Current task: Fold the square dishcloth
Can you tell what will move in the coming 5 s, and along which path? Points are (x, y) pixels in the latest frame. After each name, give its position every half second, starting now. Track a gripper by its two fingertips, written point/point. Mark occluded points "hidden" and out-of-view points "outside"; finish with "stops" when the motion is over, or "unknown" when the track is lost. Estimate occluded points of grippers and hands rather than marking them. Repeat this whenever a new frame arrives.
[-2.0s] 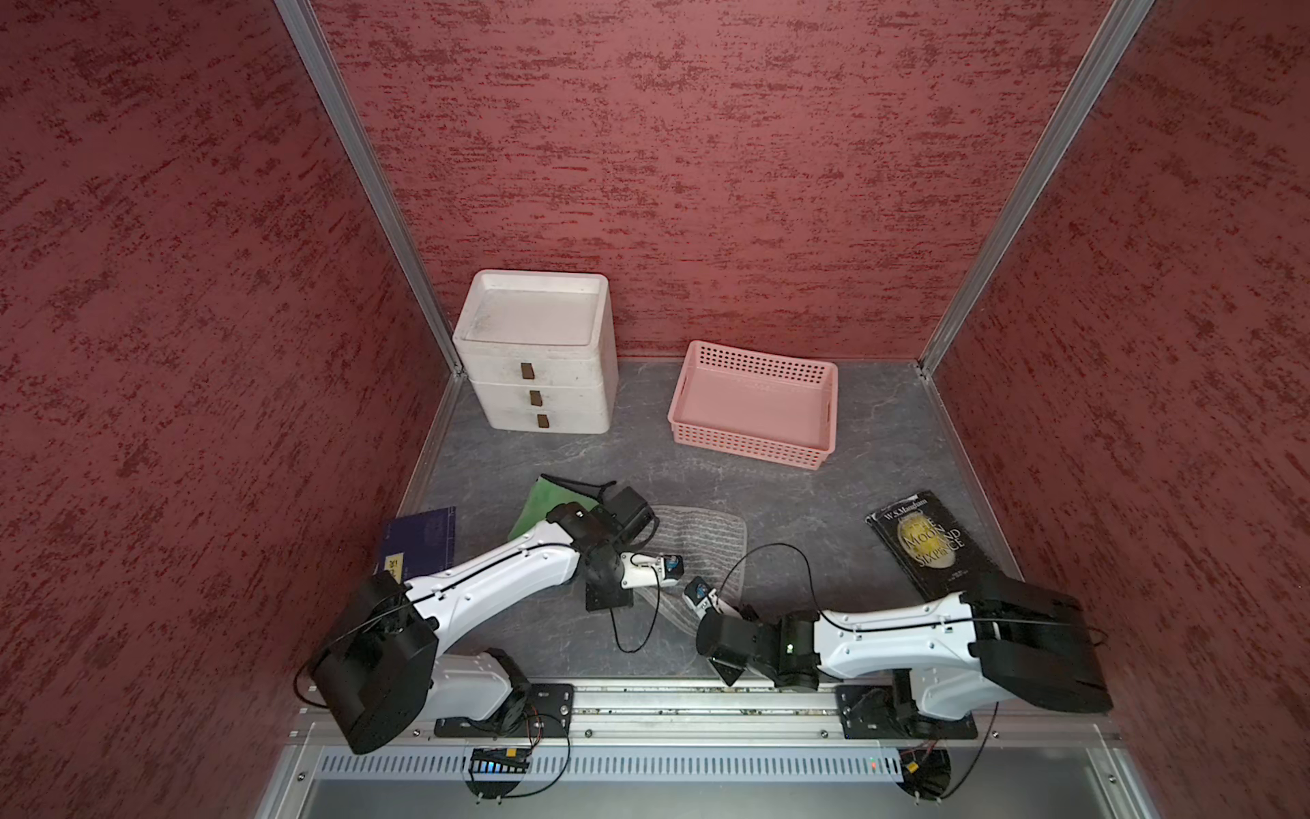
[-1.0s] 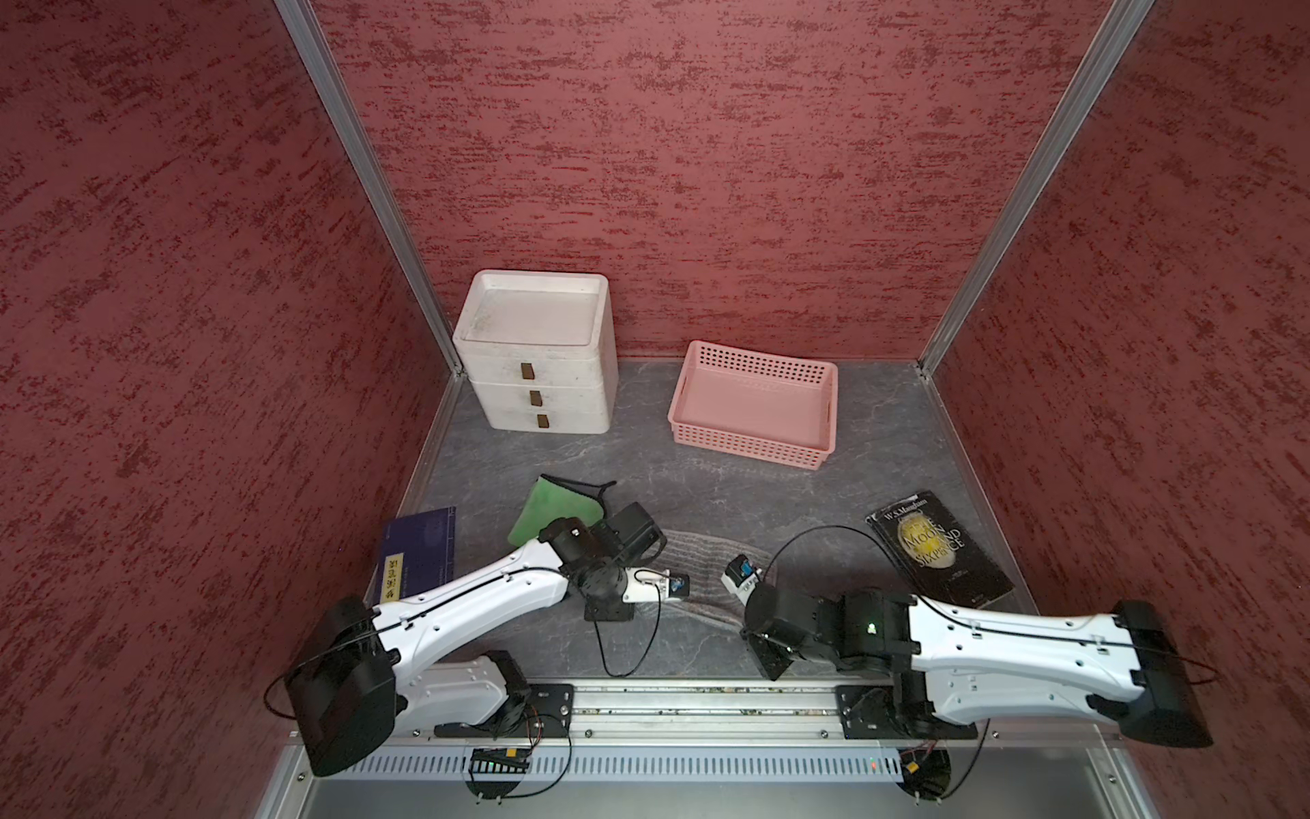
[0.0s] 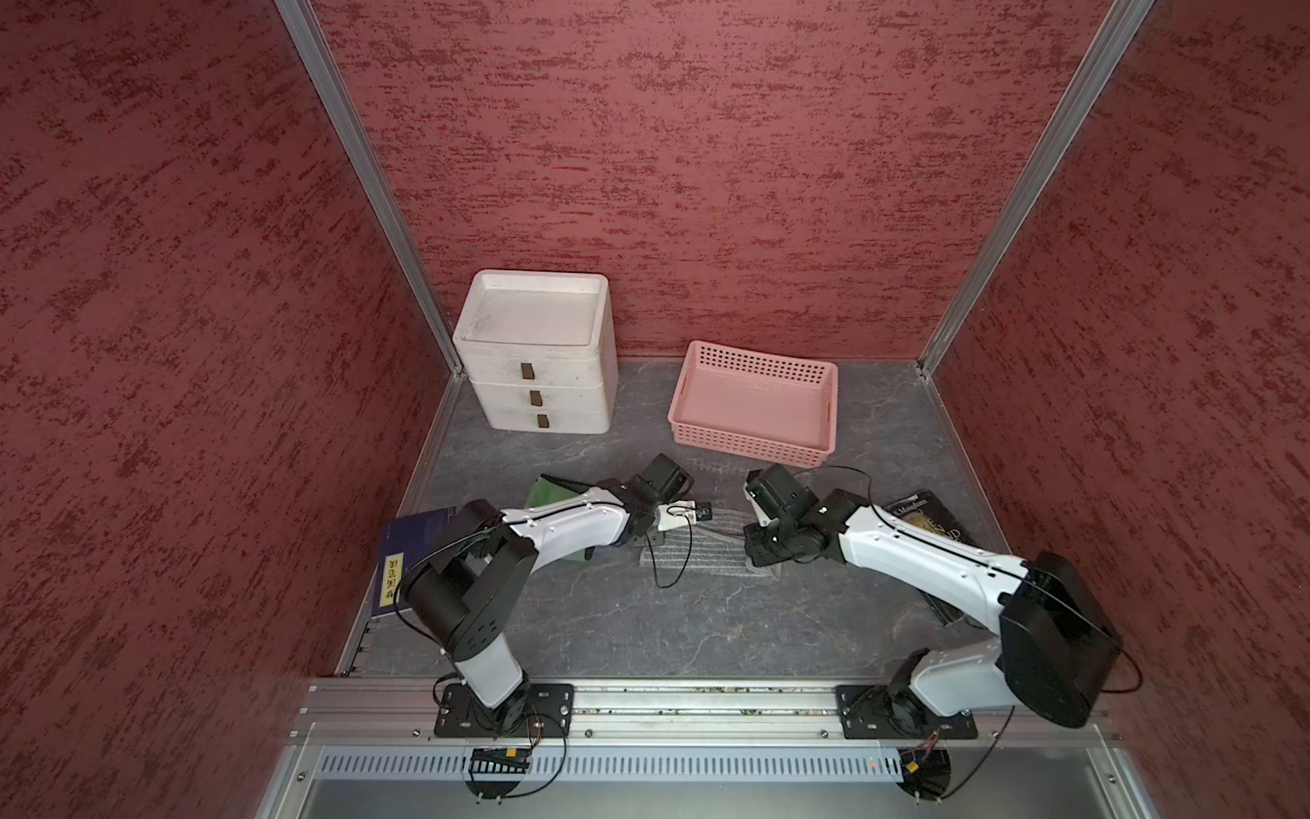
grey striped dishcloth: (708, 547) (710, 543) (711, 545) (716, 547) (727, 554) (737, 561) (731, 577) (727, 580) (720, 571) stops
robot's left gripper: (649, 512)/(649, 518) (645, 474)/(651, 506) (658, 506)/(664, 538) (653, 499)/(659, 532) (645, 506)/(651, 540) (664, 496)/(669, 525) (663, 466)/(671, 497) (666, 568)/(663, 609) (700, 615)/(687, 658) (713, 615)/(704, 647) (693, 621)/(693, 623)
robot's right gripper: (747, 549)/(763, 546) (771, 510)/(807, 509) (752, 530)/(771, 531) (777, 530)/(791, 532) (748, 546)/(749, 547) (759, 586)/(760, 586) (717, 600)/(718, 600) (696, 559)/(697, 559) (690, 544)/(691, 544) (689, 543)/(690, 544) (696, 552)/(703, 552)

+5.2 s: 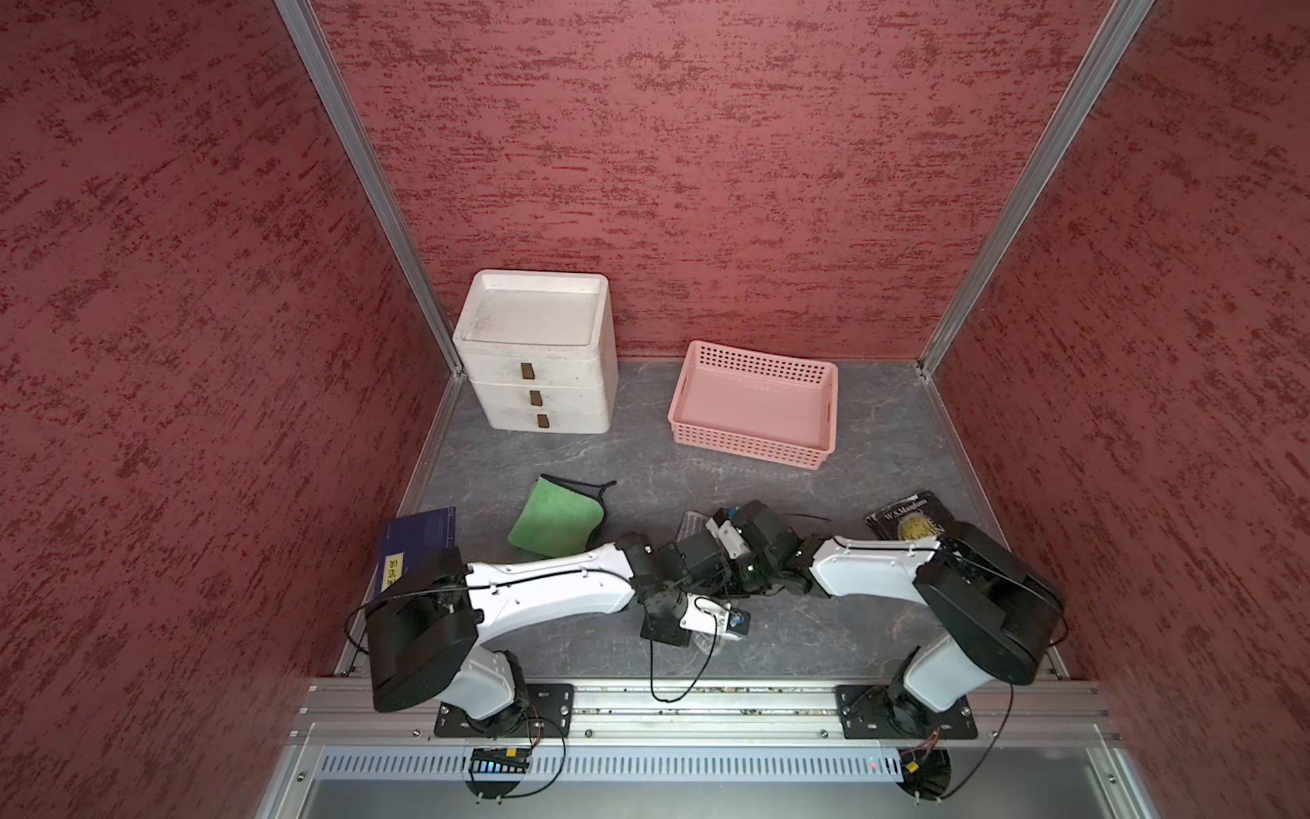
robot's left gripper: (686, 627)/(685, 628) (674, 622)/(674, 623) (696, 575)/(696, 578) (716, 514)/(716, 543) (697, 478)/(703, 508) (693, 506)/(701, 530) (689, 495)/(701, 528) (572, 479)/(598, 513) (561, 491)/(592, 525) (508, 473)/(555, 476) (523, 465)/(572, 468)
robot's right gripper: (697, 588)/(703, 588) (694, 565)/(700, 565) (753, 526)/(759, 528) (769, 546)/(774, 548) (745, 550)/(751, 552) (717, 571)/(720, 572) (719, 568)/(723, 569) (697, 578)/(701, 579) (685, 515)/(724, 519) (854, 451)/(913, 466) (858, 481)/(911, 494)

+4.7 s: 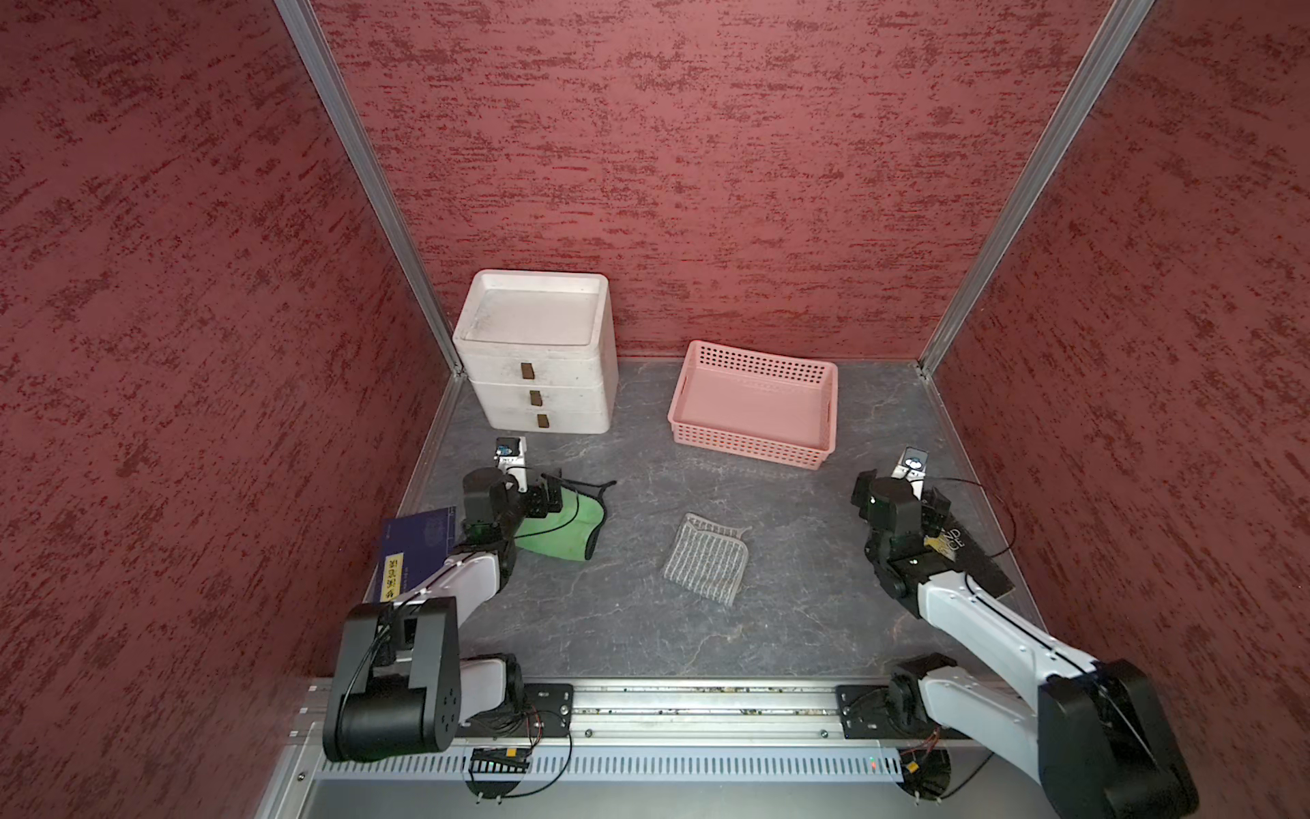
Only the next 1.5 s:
robot's right gripper: (874, 473)/(930, 491) (841, 471)/(894, 477) (845, 450)/(895, 456) (843, 452)/(893, 458)

